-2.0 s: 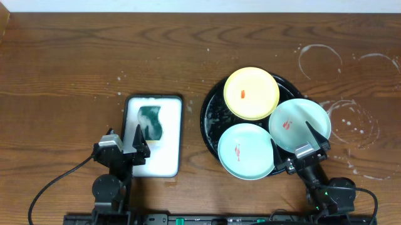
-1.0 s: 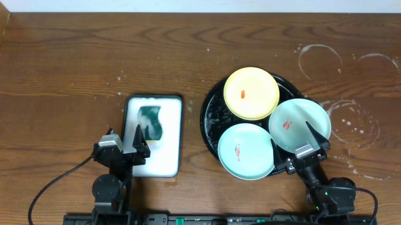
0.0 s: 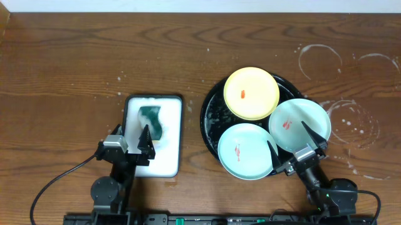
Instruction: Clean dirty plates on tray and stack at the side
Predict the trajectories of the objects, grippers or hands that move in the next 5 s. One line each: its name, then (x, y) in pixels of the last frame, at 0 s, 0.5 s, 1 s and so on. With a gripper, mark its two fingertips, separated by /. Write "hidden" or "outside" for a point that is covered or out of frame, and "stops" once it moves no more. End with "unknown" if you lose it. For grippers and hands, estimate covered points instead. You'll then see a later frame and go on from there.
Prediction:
green and yellow sponge: (150, 123) (150, 123) (150, 123) (150, 123) (150, 123) (150, 123) (150, 123) (150, 126) (148, 130) stops
robot's left gripper: (120, 126)/(146, 126) (110, 108)/(140, 107) (124, 111)/(151, 107) (131, 118)/(152, 114) (147, 126)/(156, 124) (146, 127)/(155, 125) (140, 120)/(158, 116) (151, 126)/(152, 126) (139, 123)/(156, 119) (146, 129)/(150, 129) (139, 124)/(154, 120)
robot's right gripper: (269, 140)/(301, 123) (280, 122)/(316, 102) (270, 105)/(301, 91) (269, 108)/(298, 95) stops

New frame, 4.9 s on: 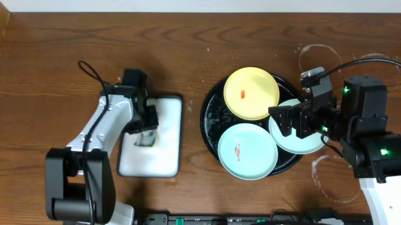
green and yellow sponge: (147, 131) (148, 130) (147, 131) (146, 125) (157, 108) (177, 100) (200, 94) (222, 88) (239, 98) (232, 98) (229, 98)
yellow plate: (251, 93) (251, 93) (251, 93) (251, 93) (251, 93) (249, 95) (246, 98) (242, 101) stops
robot's left gripper: (141, 127)/(153, 125) (138, 128)/(154, 124) (147, 129)/(148, 129) (143, 121)/(145, 120) (155, 102)/(157, 102) (165, 97)/(167, 97) (185, 86)/(187, 86) (223, 87)/(225, 87) (244, 95)/(245, 95) (224, 96)/(226, 96) (243, 92)/(245, 92)
robot's right gripper: (270, 109)/(298, 98) (270, 109)/(298, 98) (270, 109)/(298, 98) (273, 107)/(299, 98) (275, 85)/(289, 85) (276, 91)/(280, 91) (273, 97)/(273, 97) (268, 100)/(268, 100) stops

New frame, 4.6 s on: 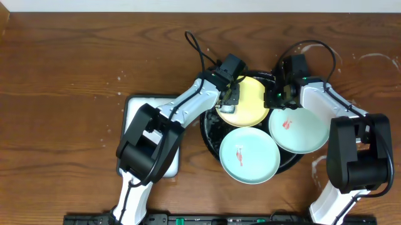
green and yellow sponge: (230, 98) (229, 98) (228, 97) (223, 95) (217, 94) (193, 97) (159, 117) (145, 126) stops
yellow plate: (242, 101) (242, 102) (241, 102) (238, 102) (236, 102) (238, 101) (246, 93) (249, 89) stops
robot's left gripper: (226, 95)/(227, 95) (246, 94)/(248, 94) (237, 102)/(239, 102) (217, 94)/(219, 94) (210, 89)/(212, 89) (182, 89)/(184, 89) (145, 113)/(147, 113) (142, 126)/(144, 126) stops
robot's right gripper: (268, 101)/(268, 101) (269, 102)/(269, 102) (268, 102)/(268, 102) (264, 102)/(264, 102) (263, 103)/(263, 103) (264, 103)/(264, 103) (271, 97)/(271, 97) (279, 80)/(279, 80) (266, 75)/(266, 75) stops

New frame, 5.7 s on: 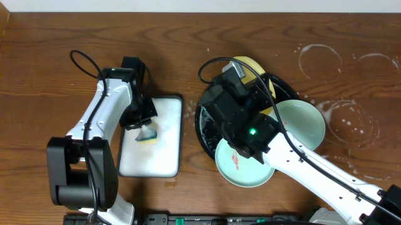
yellow plate: (250, 86) (250, 86) (249, 85) (248, 87) (290, 87) (332, 88) (350, 93) (352, 101) (350, 106) stops
robot's left gripper: (143, 126)/(145, 126) (143, 126)/(145, 126) (143, 126)/(145, 126) (143, 126)/(145, 126) (143, 126)/(145, 126) (143, 126)/(145, 126) (143, 126)/(145, 126) (144, 127)/(145, 126) (144, 127)/(145, 126) (144, 127)/(145, 126) (139, 117)/(141, 116)
robot's right gripper: (266, 76)/(266, 76) (265, 75)/(265, 75) (265, 75)/(265, 75) (266, 77)/(266, 77) (301, 78)/(301, 78) (365, 98)/(365, 98) (381, 106)/(381, 106) (384, 117)/(384, 117) (365, 122)/(374, 131) (339, 97)/(354, 105) (323, 126)/(332, 131)

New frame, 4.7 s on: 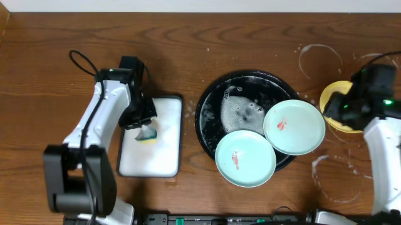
green and yellow sponge: (145, 128) (144, 125) (143, 123) (142, 122) (142, 122) (143, 123) (148, 126) (154, 128) (150, 126) (147, 124) (172, 103)
pale green plate: (294, 128) (292, 116) (290, 104) (278, 100) (261, 102) (247, 104) stops
robot's left gripper: (143, 125)/(145, 124) (139, 117)/(141, 117) (139, 118)/(141, 118) (139, 119)/(141, 118) (139, 119)/(141, 118) (139, 117)/(141, 117) (146, 119)/(148, 119) (152, 128)/(154, 127) (147, 118)/(149, 117) (145, 123)/(147, 122) (158, 109)/(160, 109)
robot's right gripper: (326, 110)/(341, 117) (321, 129)/(326, 132) (319, 125)/(319, 125) (288, 100)/(288, 100) (271, 108)/(281, 108) (272, 99)/(280, 99) (272, 103)/(272, 103) stops

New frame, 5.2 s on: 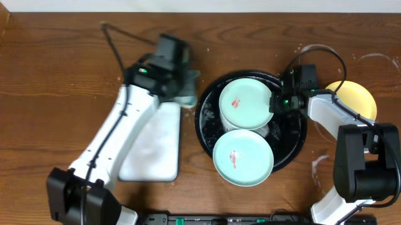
green and yellow sponge: (187, 89) (241, 101) (237, 100) (234, 99) (233, 98) (243, 102) (237, 101) (231, 96) (233, 94) (198, 108) (163, 121)
pale green plate: (247, 104) (247, 104) (246, 105) (245, 106) (244, 106) (245, 105) (244, 104) (243, 104) (242, 105) (249, 102) (255, 98)
light blue plate: (243, 157) (242, 157) (241, 158) (241, 159) (239, 159) (238, 158) (237, 158) (235, 157) (233, 157) stops
robot's left gripper: (188, 82)/(190, 82) (243, 99)/(244, 99) (242, 98)/(243, 98) (228, 88)/(230, 88) (226, 95)/(227, 95) (250, 100)/(252, 100) (233, 100)/(235, 100) (222, 88)/(224, 89) (219, 89)/(221, 89) (180, 84)/(182, 84) (149, 119)/(151, 119)
robot's right gripper: (272, 104)/(272, 104) (273, 104)/(273, 104) (273, 105)/(273, 105) (272, 105)/(272, 105) (270, 106)/(270, 106) (270, 107)/(270, 107) (271, 106)/(271, 106) (269, 106)/(269, 106) (268, 106)/(268, 106) (269, 107)/(269, 107) (281, 101)/(281, 101)

